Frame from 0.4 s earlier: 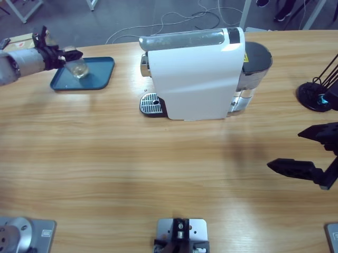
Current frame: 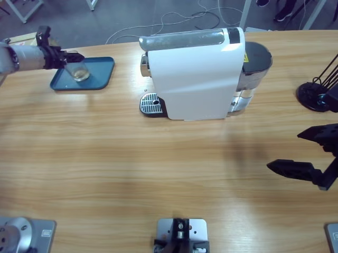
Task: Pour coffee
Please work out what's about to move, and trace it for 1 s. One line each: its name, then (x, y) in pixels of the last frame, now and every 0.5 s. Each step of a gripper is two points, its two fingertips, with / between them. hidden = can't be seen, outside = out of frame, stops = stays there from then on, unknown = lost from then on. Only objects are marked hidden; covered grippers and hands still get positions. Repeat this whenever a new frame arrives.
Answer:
left gripper: (84, 57)/(80, 54) (86, 59)/(79, 53) (61, 48)/(56, 45)

